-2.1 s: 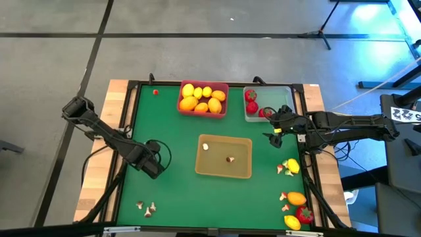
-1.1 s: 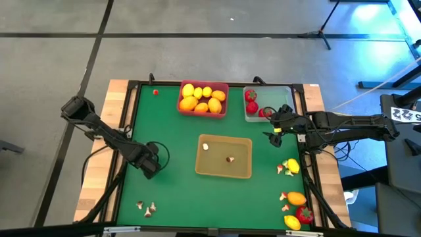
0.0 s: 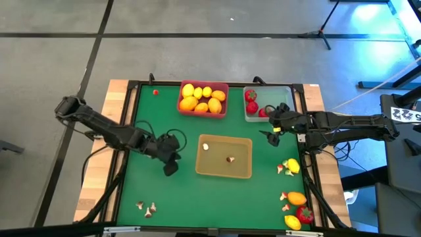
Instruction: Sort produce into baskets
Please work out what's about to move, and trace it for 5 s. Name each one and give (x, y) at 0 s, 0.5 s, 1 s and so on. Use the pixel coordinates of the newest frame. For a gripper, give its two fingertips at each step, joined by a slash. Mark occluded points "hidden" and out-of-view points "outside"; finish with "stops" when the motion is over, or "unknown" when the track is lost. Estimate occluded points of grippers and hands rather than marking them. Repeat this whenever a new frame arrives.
pink-capped mushroom: hidden hidden hidden (149, 154) (149, 154) hidden hidden hidden (197, 142) (206, 132) (216, 137)
robot's left gripper: (180, 158)/(181, 158) (210, 146)/(210, 147) (214, 138)/(216, 148) (179, 138)/(182, 147) (154, 144)/(158, 152) (147, 150)/(152, 156) (148, 154)/(151, 158) (158, 155)/(158, 155) (195, 148)/(195, 149) (208, 136)/(208, 136) (214, 128)/(217, 137)
robot's right gripper: (259, 131)/(265, 115) (259, 131)/(264, 115) (255, 128)/(261, 112) (255, 135)/(259, 118) (257, 137)/(260, 121) (257, 138)/(260, 122) (253, 135)/(257, 118) (253, 134)/(256, 118) (250, 134)/(254, 117) stops

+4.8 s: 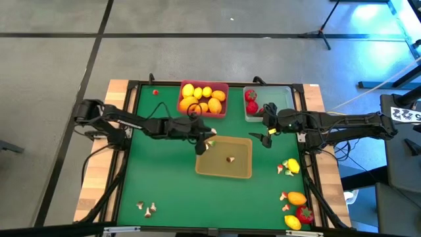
pink-capped mushroom: (213, 131) (221, 146) (224, 152) stops
robot's left gripper: (215, 131)/(216, 135) (199, 123)/(203, 135) (160, 97)/(170, 103) (153, 95)/(164, 99) (153, 97)/(163, 100) (150, 96)/(160, 99) (150, 96)/(160, 99) (149, 98)/(159, 100) (152, 91)/(161, 91) (154, 90)/(160, 90) (157, 92)/(158, 92)
robot's right gripper: (249, 133)/(253, 116) (250, 133)/(253, 117) (249, 133)/(253, 117) (250, 133)/(254, 117) (250, 133)/(255, 117) (250, 132)/(254, 117) (246, 132)/(250, 116) (243, 131)/(248, 114) stops

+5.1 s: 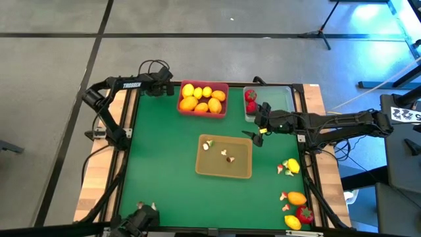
robot's left gripper: (157, 92)/(158, 92) (166, 93)/(166, 93) (208, 118)/(208, 118) (215, 142)/(215, 143) (213, 144)/(214, 153) (190, 178)/(190, 187) (166, 202)/(167, 209) (154, 206)/(155, 211) (152, 204)/(153, 209) (153, 206)/(154, 209) (160, 205)/(160, 205)
robot's right gripper: (242, 131)/(247, 114) (243, 134)/(247, 118) (247, 149)/(247, 133) (257, 173)/(255, 155) (257, 171)/(256, 154) (258, 171)/(256, 153) (260, 170)/(259, 152) (261, 169)/(260, 152) (262, 165)/(264, 148) stops

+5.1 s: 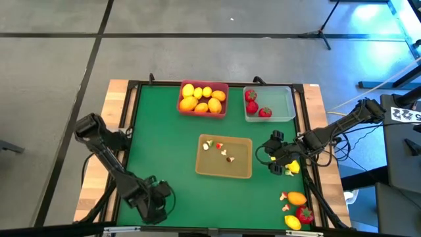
robot's left gripper: (164, 201)/(164, 202) (197, 176)/(197, 177) (214, 155)/(215, 156) (215, 151)/(218, 161) (199, 186)/(201, 197) (154, 200)/(162, 206) (137, 198)/(144, 205) (139, 201)/(142, 205) (148, 202)/(149, 203) (187, 180)/(187, 182) (211, 159)/(211, 162)

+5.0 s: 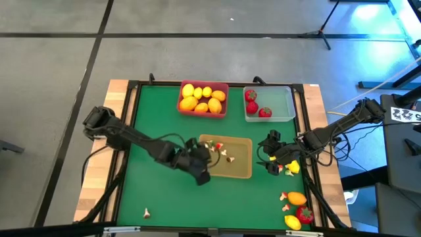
dark brown-capped mushroom: (147, 214) (147, 214) (147, 214) (147, 214) hidden hidden hidden (184, 179) (206, 152) (217, 144) (229, 151)
robot's left gripper: (211, 159)/(211, 162) (213, 148)/(218, 158) (211, 163)/(214, 174) (176, 190)/(182, 200) (146, 211)/(154, 220) (143, 210)/(150, 217) (150, 210)/(151, 212) (184, 180)/(186, 183) (211, 147)/(211, 150) (211, 138)/(214, 146) (210, 142)/(214, 151)
robot's right gripper: (257, 163)/(258, 146) (257, 163)/(258, 146) (256, 163)/(258, 146) (257, 163)/(258, 146) (257, 163)/(259, 146) (256, 162)/(258, 145) (256, 162)/(258, 145) (254, 163)/(256, 146) (260, 172)/(261, 156) (272, 167)/(278, 153) (277, 171)/(283, 161)

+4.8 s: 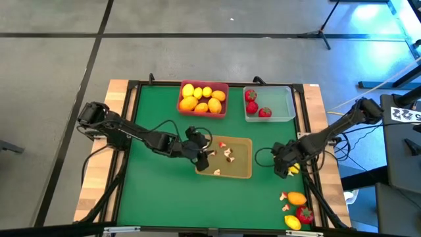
robot's right gripper: (276, 170)/(283, 158) (278, 172)/(282, 164) (280, 167)/(281, 167) (259, 159)/(259, 157) (244, 155)/(246, 150) (266, 167)/(269, 155) (283, 168)/(287, 159) (286, 167)/(288, 163) (274, 166)/(274, 165) (247, 161)/(248, 158) (242, 160)/(243, 154)

